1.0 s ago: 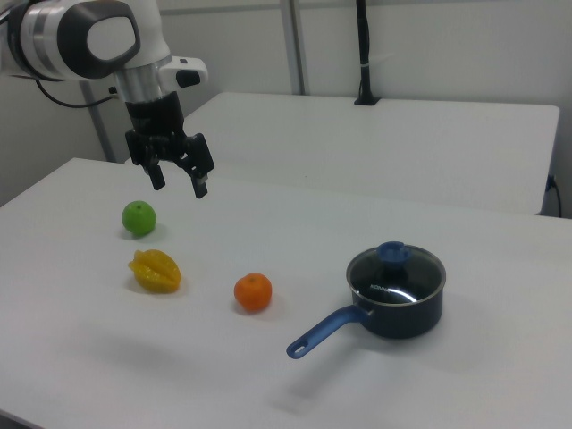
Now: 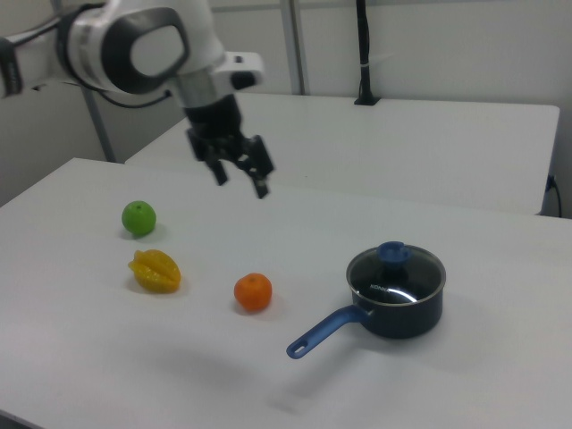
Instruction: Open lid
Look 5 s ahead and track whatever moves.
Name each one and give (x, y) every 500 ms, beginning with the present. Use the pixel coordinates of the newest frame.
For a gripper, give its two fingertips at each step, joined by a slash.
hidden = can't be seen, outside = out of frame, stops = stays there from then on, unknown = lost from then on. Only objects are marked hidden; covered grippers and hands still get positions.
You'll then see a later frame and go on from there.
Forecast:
glass lid with blue knob: (396, 274) (396, 274) (396, 274) (396, 274) (396, 274) (396, 268) (397, 256) (361, 249) (294, 246) (228, 242) (224, 246)
gripper: (261, 194)/(224, 182) (356, 213)/(319, 198) (404, 242)/(368, 225) (412, 258)/(376, 240) (414, 266)/(378, 248) (410, 267)/(384, 253) (413, 252)/(388, 239) (376, 219)/(354, 206) (280, 211)/(262, 200) (233, 233)/(217, 224) (229, 240)/(212, 232)

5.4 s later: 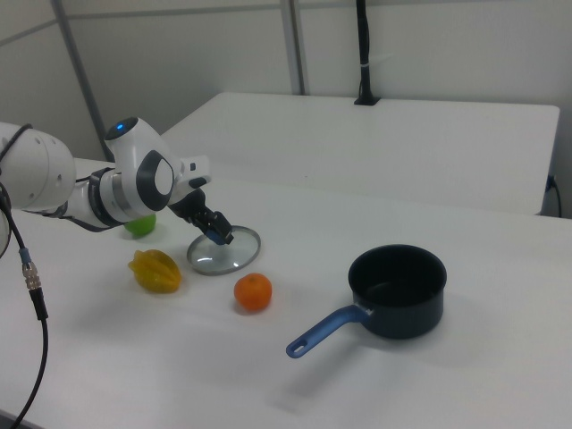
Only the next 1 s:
gripper: (231, 240)/(212, 233) (244, 216)/(220, 205) (250, 191)/(224, 181)

